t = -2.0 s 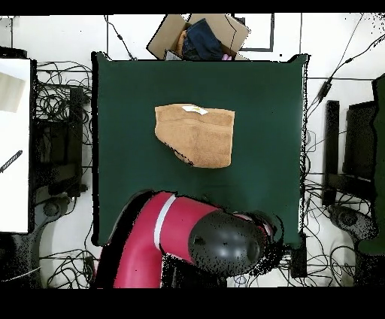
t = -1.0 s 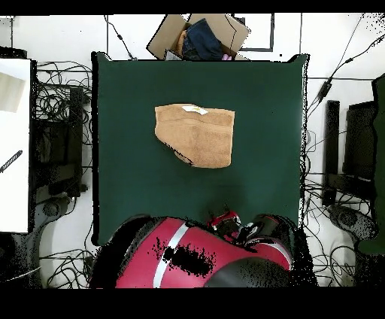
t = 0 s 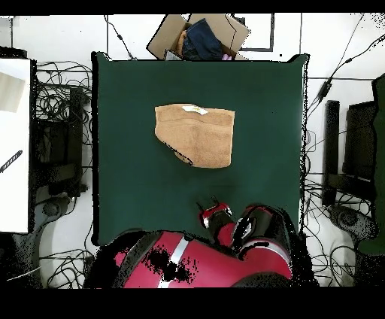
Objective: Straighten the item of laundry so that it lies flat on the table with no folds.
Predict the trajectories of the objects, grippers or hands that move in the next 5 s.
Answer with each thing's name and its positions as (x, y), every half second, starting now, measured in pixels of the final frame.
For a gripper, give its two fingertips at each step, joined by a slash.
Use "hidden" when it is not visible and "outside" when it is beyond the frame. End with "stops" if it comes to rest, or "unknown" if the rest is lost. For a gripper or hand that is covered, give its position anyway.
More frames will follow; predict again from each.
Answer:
gripper: (200, 202)/(210, 197) (193, 199)/(203, 194) (192, 195)/(201, 190) (192, 194)/(201, 189) (189, 191)/(199, 187) (186, 191)/(196, 188) (182, 192)/(192, 190) (180, 191)/(189, 190) (179, 190)/(188, 189) (181, 185)/(189, 186) (180, 181)/(187, 183)

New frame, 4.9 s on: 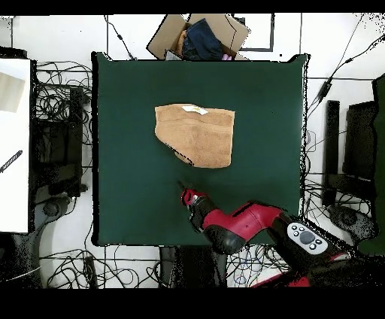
gripper: (179, 181)/(187, 183) (181, 178)/(187, 181) (179, 176)/(184, 180) (171, 175)/(176, 179) (165, 175)/(170, 180) (164, 175)/(169, 180) (170, 175)/(174, 180) (176, 172)/(180, 178) (181, 170)/(185, 176) stops

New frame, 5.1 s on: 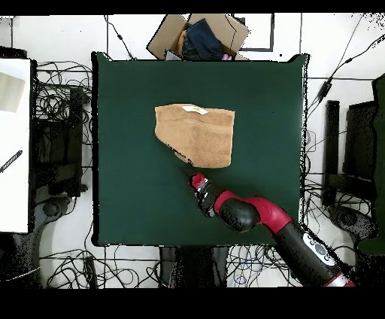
gripper: (182, 170)/(186, 175) (182, 169)/(186, 174) (186, 165)/(190, 170) (190, 162)/(194, 168) (190, 162)/(194, 168) (190, 161)/(194, 167) (189, 161)/(193, 167) (186, 159)/(190, 165) stops

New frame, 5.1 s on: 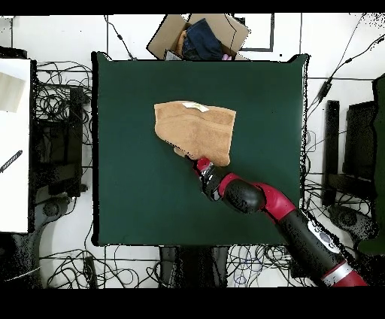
gripper: (186, 156)/(190, 163) (184, 154)/(189, 161) (183, 151)/(188, 158) (182, 148)/(187, 155) (183, 149)/(188, 156) (185, 159)/(191, 165) (197, 177)/(203, 182) (195, 182)/(201, 188) (187, 178)/(194, 184) (186, 175)/(191, 181) (186, 173)/(190, 180)

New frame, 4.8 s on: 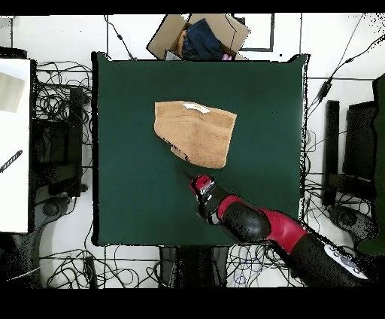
gripper: (186, 173)/(191, 180) (183, 172)/(187, 180) (177, 170)/(181, 178) (178, 163)/(181, 171) (182, 157)/(185, 165) (186, 152)/(189, 160) (186, 152)/(189, 160) (186, 152)/(189, 160) (184, 152)/(186, 161) (183, 154)/(185, 158) (184, 155)/(184, 157)

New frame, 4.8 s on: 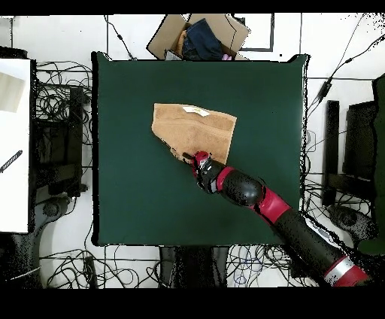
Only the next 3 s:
tan towel with white label: (195, 134) (196, 135) (196, 138) (197, 139) (198, 142) (200, 147) (204, 153)
gripper: (184, 155)/(184, 157) (184, 156)/(184, 158) (186, 160)/(187, 162) (188, 162)/(188, 164) (191, 165)/(191, 167) (194, 172)/(195, 174) (199, 179)/(200, 181)

